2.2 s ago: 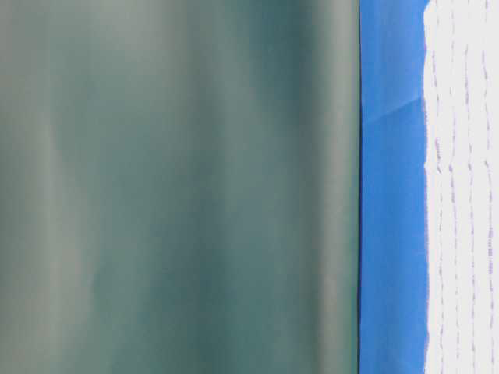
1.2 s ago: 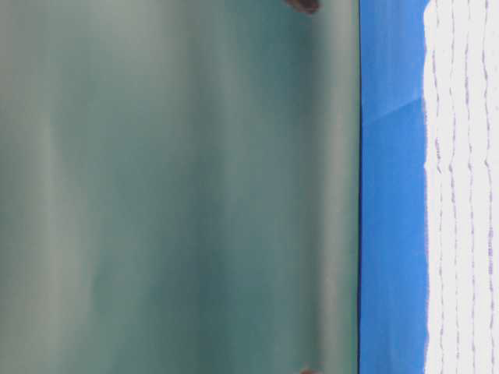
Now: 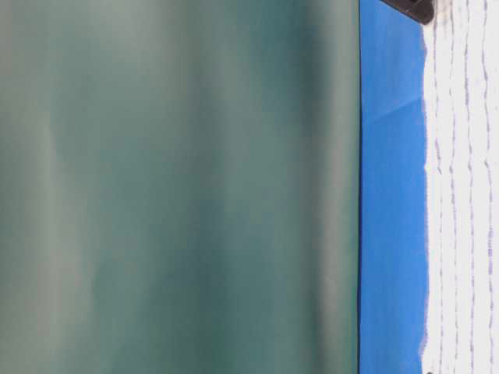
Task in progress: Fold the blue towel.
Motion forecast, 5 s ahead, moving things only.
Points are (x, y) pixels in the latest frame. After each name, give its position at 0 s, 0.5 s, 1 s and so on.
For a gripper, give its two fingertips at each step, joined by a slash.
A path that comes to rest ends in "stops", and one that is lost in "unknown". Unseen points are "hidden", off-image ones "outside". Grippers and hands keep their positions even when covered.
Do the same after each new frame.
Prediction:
white towel with blue stripes: (465, 187) (459, 185) (449, 187) (439, 190) (456, 182) (496, 149) (497, 117) (497, 117) (497, 114) (497, 111) (491, 121)
left gripper: (429, 372)/(431, 372) (403, 365)/(409, 370) outside outside outside outside outside outside outside outside outside
right gripper: (426, 22)/(432, 16) (395, 26)/(401, 20) (376, 22)/(384, 16) outside outside outside outside outside outside outside outside

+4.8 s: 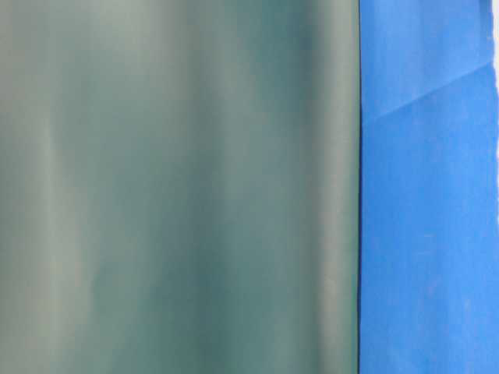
white towel with blue stripes: (497, 109) (479, 143) (462, 176) (429, 180) (413, 118) (402, 40) (413, 47) (429, 120) (444, 151) (451, 175) (451, 175)
left gripper: outside outside outside (374, 292)/(385, 301) (358, 165)/(368, 169) (337, 2)/(347, 2) (381, 0)/(392, 0) (471, 75)/(485, 81) (497, 158)/(497, 165) (497, 190)/(497, 198) (480, 265)/(497, 271)
right gripper: outside outside outside (303, 51)/(311, 44) (287, 70)/(295, 63) (267, 95)/(274, 89) (300, 101)/(307, 95) (327, 165)/(334, 159) (350, 194)/(357, 188) (364, 202)/(370, 196) (352, 197)/(359, 192)

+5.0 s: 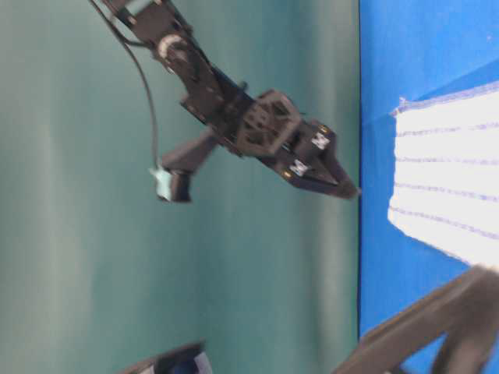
white towel with blue stripes: (451, 175) (451, 175) (451, 175) (451, 175) (451, 175) (451, 175) (450, 175) (445, 178) (428, 181) (441, 178) (469, 181)
left gripper: (479, 267)/(497, 273) (415, 265)/(430, 270) (351, 263)/(362, 268) (309, 256)/(317, 261) (354, 233)/(362, 237) (400, 210)/(407, 214) (400, 211)/(406, 215) (392, 218)/(399, 222) (357, 227)/(364, 232) (403, 250)/(413, 258) (477, 286)/(489, 296)
right gripper: (352, 197)/(359, 192) (337, 163)/(343, 157) (322, 129)/(328, 123) (318, 103)/(324, 97) (361, 111)/(367, 105) (403, 120)/(409, 114) (402, 124)/(407, 118) (390, 131)/(395, 125) (356, 132)/(362, 126) (396, 116)/(404, 108) (451, 104)/(459, 93)

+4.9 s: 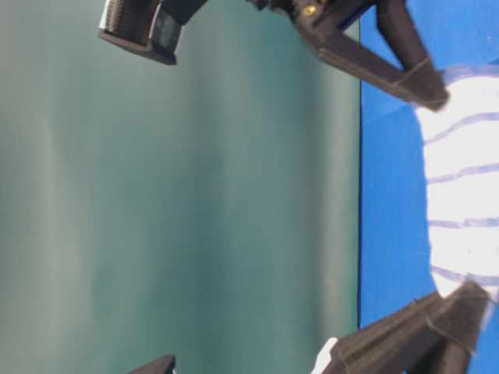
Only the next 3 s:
white towel with blue stripes: (465, 179) (484, 188) stops
left gripper: (471, 283)/(487, 293) (497, 296)/(497, 307) (485, 302)/(497, 320) (474, 307)/(497, 331) outside outside outside
right gripper: (437, 108)/(448, 97) (497, 92)/(497, 78) (473, 99)/(497, 78) (452, 105)/(497, 78) outside outside outside

